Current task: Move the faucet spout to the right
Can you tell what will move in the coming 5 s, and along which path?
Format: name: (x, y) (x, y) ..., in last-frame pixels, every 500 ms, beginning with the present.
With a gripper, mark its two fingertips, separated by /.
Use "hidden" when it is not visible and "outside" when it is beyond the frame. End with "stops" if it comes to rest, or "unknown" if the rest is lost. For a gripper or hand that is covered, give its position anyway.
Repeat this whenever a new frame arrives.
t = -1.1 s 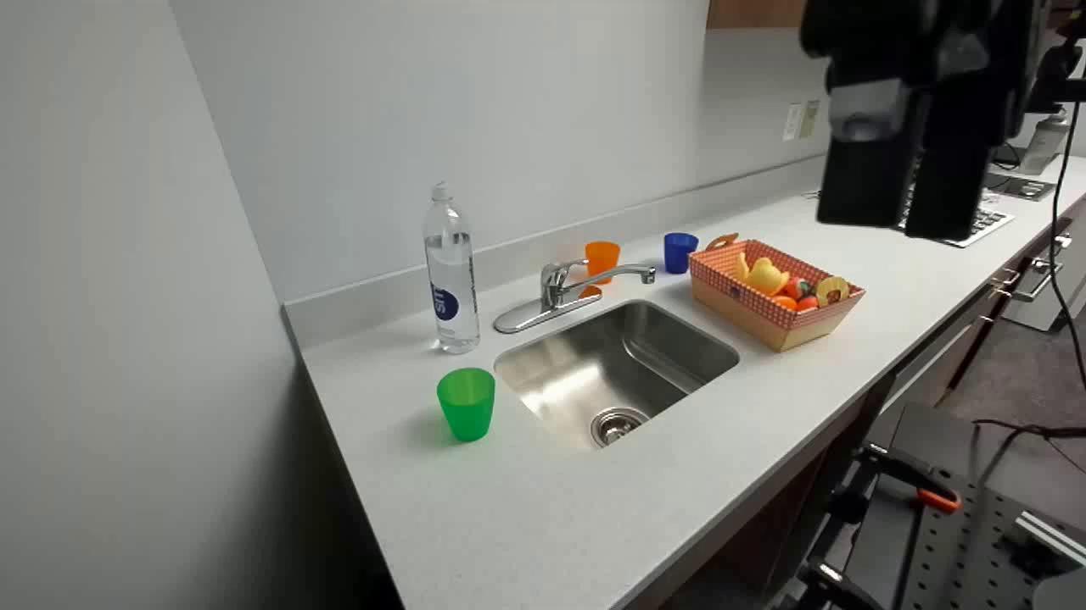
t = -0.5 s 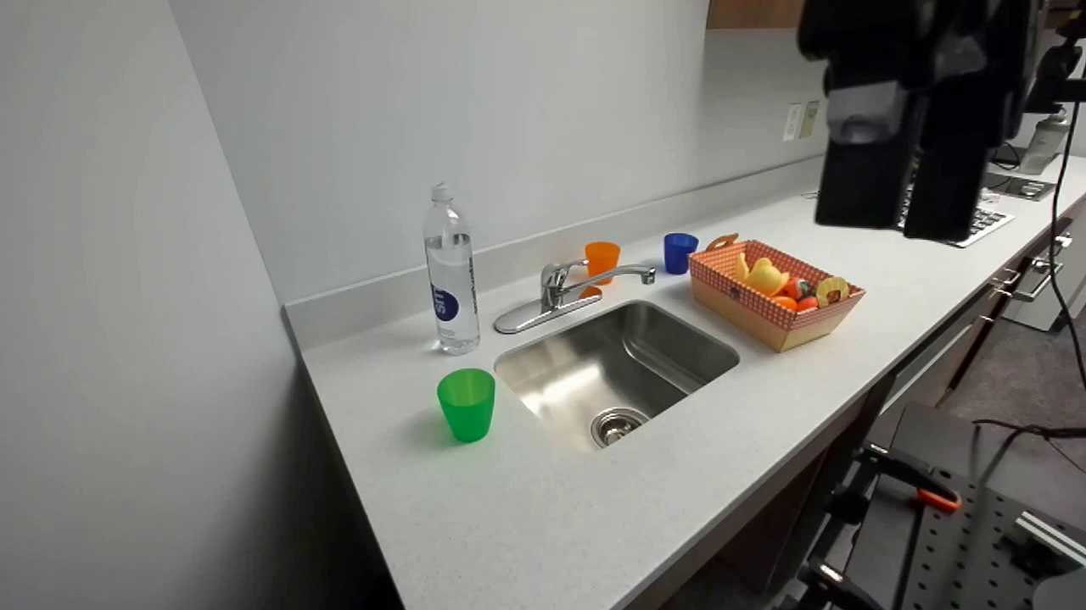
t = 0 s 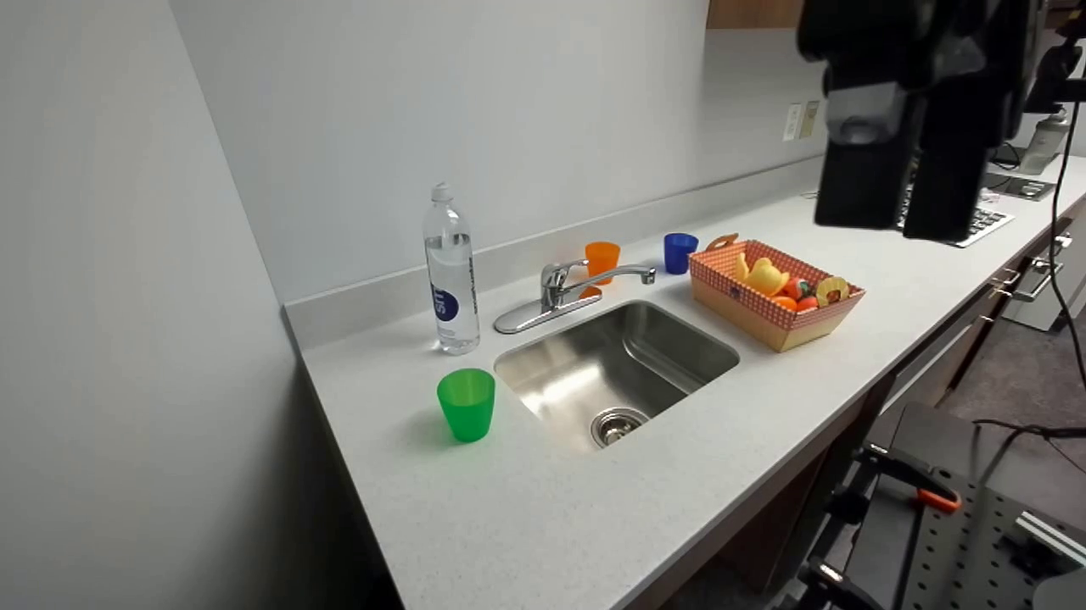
gripper: (928, 237)/(853, 230) (906, 240)/(821, 235) (848, 231)/(759, 232) (765, 221)/(683, 223) (709, 198)/(631, 193) (700, 188)/(622, 179) (676, 214)/(601, 208) (657, 253)/(591, 258) (660, 263)/(600, 273) stops

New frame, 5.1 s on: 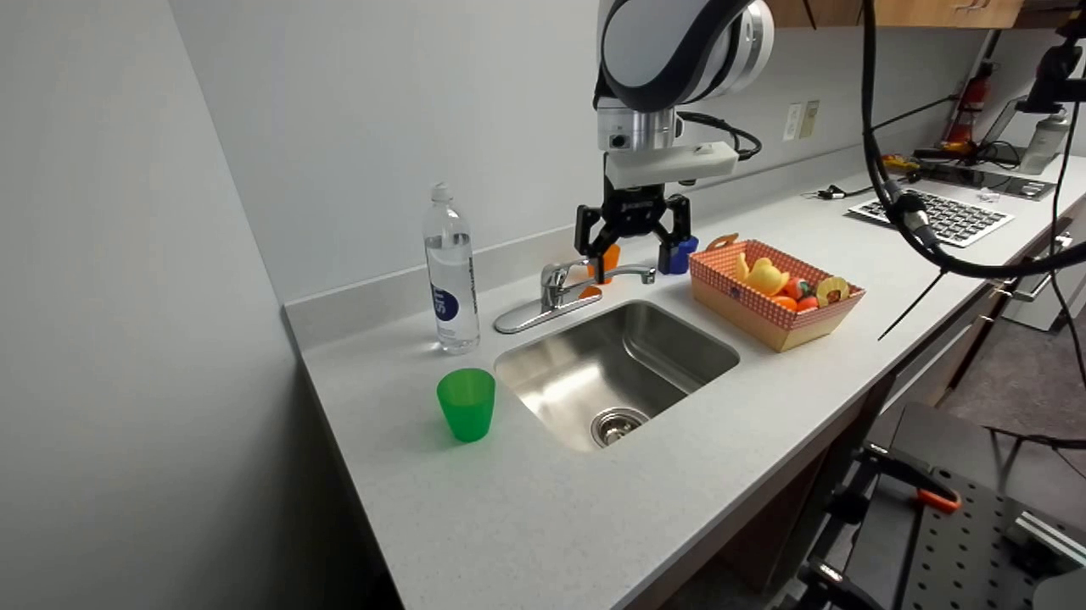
gripper: (661, 270)/(602, 280) (659, 279)/(603, 288) (631, 287)/(582, 298) (615, 285)/(580, 297) (611, 278)/(602, 283) (615, 279)/(615, 279) (628, 269)/(628, 269) (640, 255)/(640, 256) (649, 247)/(649, 247) (624, 208)/(624, 208) (614, 194)/(612, 194)

